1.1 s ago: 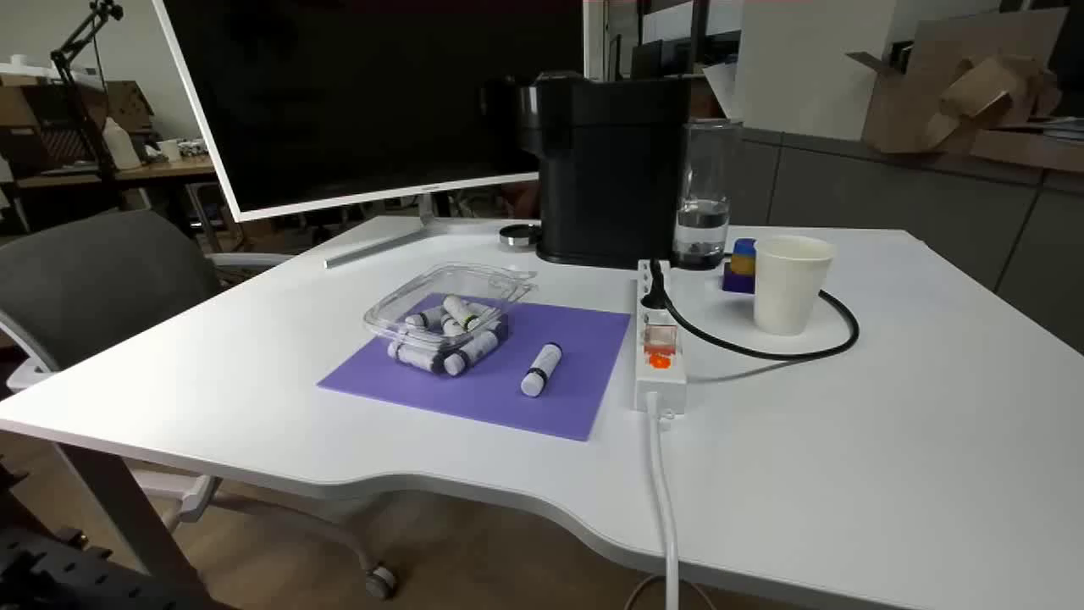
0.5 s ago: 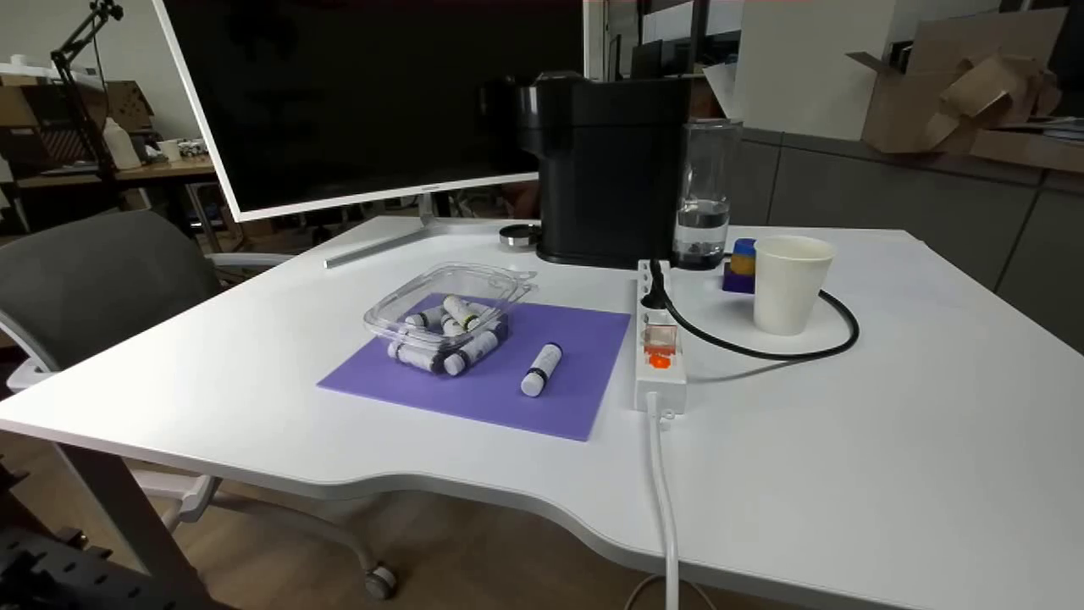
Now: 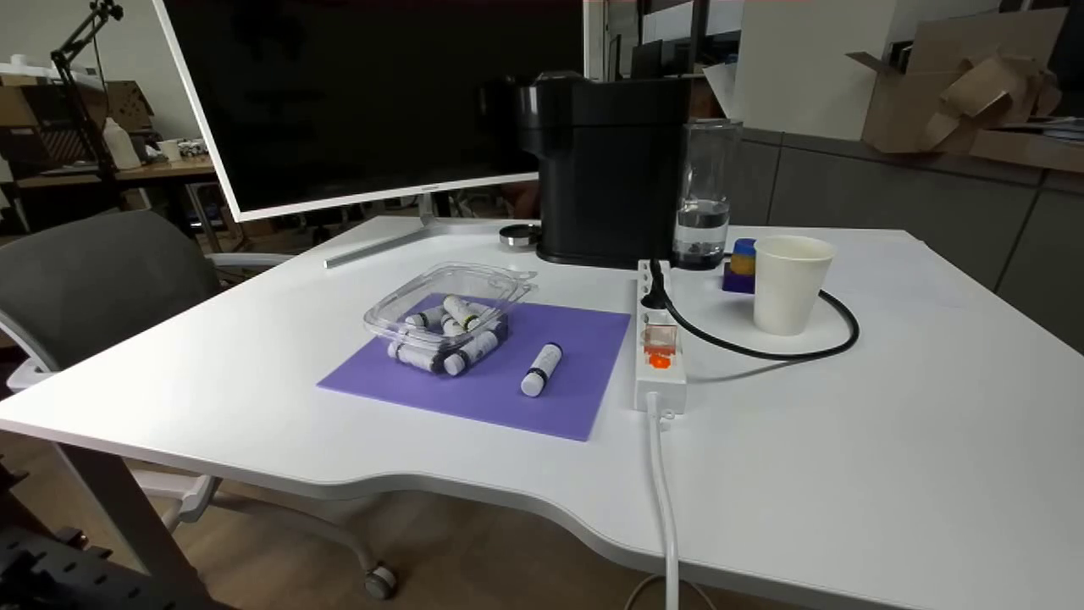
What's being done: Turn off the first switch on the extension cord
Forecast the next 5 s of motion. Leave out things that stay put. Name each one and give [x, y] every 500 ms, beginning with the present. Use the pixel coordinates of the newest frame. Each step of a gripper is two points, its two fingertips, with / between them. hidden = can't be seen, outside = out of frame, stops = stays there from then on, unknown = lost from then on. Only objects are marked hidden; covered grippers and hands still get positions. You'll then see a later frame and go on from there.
black robot gripper: outside outside [522, 107]/[625, 91] [595, 170]/[652, 165] [650, 230]/[659, 230] [655, 239]/[664, 239] [650, 273]/[659, 273] [646, 309]/[655, 309] [654, 331]/[662, 331] [655, 353]/[664, 353] [664, 354]/[672, 354]

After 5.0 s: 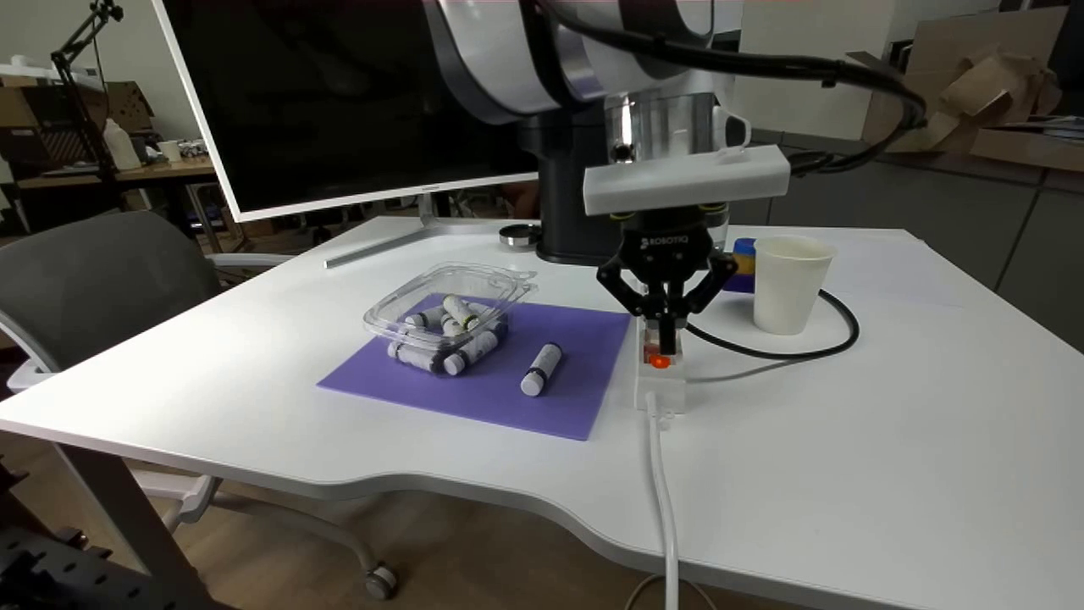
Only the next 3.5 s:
black robot gripper: [664, 354]/[672, 354] [656, 364]/[664, 364] [650, 363]/[659, 363] [645, 362]/[653, 362] [632, 344]/[642, 343] [589, 281]/[624, 279] [526, 215]/[621, 211] [517, 188]/[620, 182]

